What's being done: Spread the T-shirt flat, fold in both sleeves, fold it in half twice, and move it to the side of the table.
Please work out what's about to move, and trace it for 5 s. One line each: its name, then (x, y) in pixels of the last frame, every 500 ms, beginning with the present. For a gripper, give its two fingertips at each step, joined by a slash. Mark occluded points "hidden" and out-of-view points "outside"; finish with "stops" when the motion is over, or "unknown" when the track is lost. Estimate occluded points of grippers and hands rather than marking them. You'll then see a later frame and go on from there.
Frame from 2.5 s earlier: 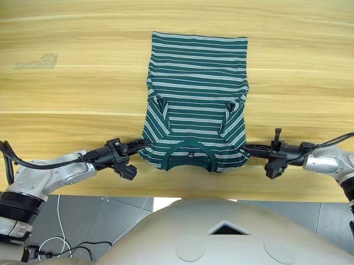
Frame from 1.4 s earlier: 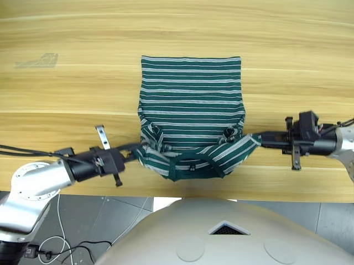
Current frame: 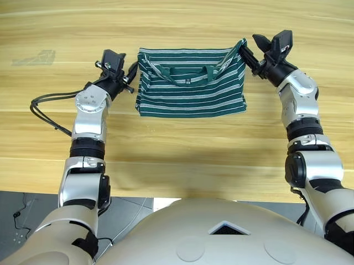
green striped T-shirt: (191, 82) (192, 82) (193, 82) (199, 81) (215, 87) (196, 124) (186, 131) stops
left gripper: (125, 54)/(139, 61) (109, 50)/(136, 56) (98, 40)/(136, 49) (95, 22)/(140, 37) (90, 12)/(140, 32) (116, 43)/(161, 57) (119, 58)/(161, 70) (126, 84)/(152, 100) (136, 114)/(143, 135) (145, 147)/(143, 161) (151, 152)/(151, 170)
right gripper: (253, 35)/(240, 47) (267, 38)/(243, 52) (264, 29)/(237, 54) (249, 22)/(233, 60) (255, 54)/(256, 88) (211, 128)/(219, 159) (191, 142)/(197, 174) (207, 134)/(210, 164) (229, 125)/(230, 152) (240, 144)/(243, 162) (227, 149)/(231, 166)

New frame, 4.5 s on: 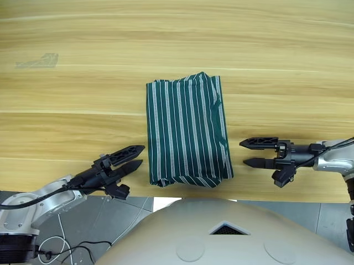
green striped T-shirt: (189, 131) (188, 131) (188, 131) (188, 131) (188, 131) (188, 131) (188, 125) (190, 122) (194, 128) (194, 122) (195, 114)
left gripper: (145, 147)/(143, 161) (151, 152)/(151, 170) (159, 162)/(159, 179) (164, 174)/(163, 182) (164, 179)/(163, 182) (164, 179)/(163, 182) (160, 164)/(160, 167) (156, 153)/(156, 156) (158, 163)/(159, 166) (157, 144)/(157, 147) (158, 115)/(159, 118)
right gripper: (240, 144)/(243, 162) (227, 149)/(231, 166) (219, 151)/(224, 169) (216, 150)/(223, 170) (217, 154)/(222, 170) (220, 165)/(222, 170) (223, 158)/(224, 161) (230, 144)/(231, 147) (236, 139)/(237, 143) (235, 126)/(236, 130) (227, 94)/(227, 98)

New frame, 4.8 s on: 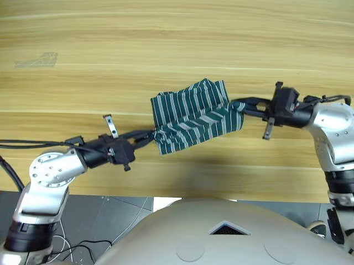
green striped T-shirt: (195, 116) (195, 110) (185, 100) (185, 100) (185, 100) (186, 99) (187, 96) (188, 92) (192, 90) stops
left gripper: (157, 131)/(157, 134) (161, 91)/(161, 94) (143, 76)/(150, 85) (127, 66)/(137, 73) (111, 55)/(124, 61) (103, 50)/(118, 55) (106, 54)/(121, 59) (110, 57)/(124, 62) (112, 61)/(126, 65) (117, 63)/(131, 67) (81, 36)/(99, 38)
right gripper: (231, 102)/(232, 105) (221, 83)/(220, 87) (226, 76)/(222, 87) (225, 68)/(218, 80) (224, 61)/(215, 73) (223, 57)/(214, 67) (223, 56)/(217, 63) (222, 56)/(220, 60) (226, 59)/(225, 61) (249, 15)/(242, 19) (180, 58)/(178, 67)

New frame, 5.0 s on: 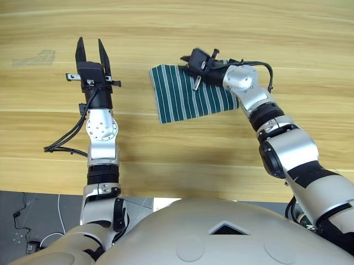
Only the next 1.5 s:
green striped T-shirt: (194, 90) (209, 79) (322, 90) (338, 100)
left gripper: (81, 36)/(99, 38) (90, 44)/(106, 46) (91, 49)/(108, 51) (104, 33)/(123, 35)
right gripper: (180, 58)/(178, 67) (191, 57)/(188, 65) (324, 73)/(318, 78) (347, 12)/(339, 13)

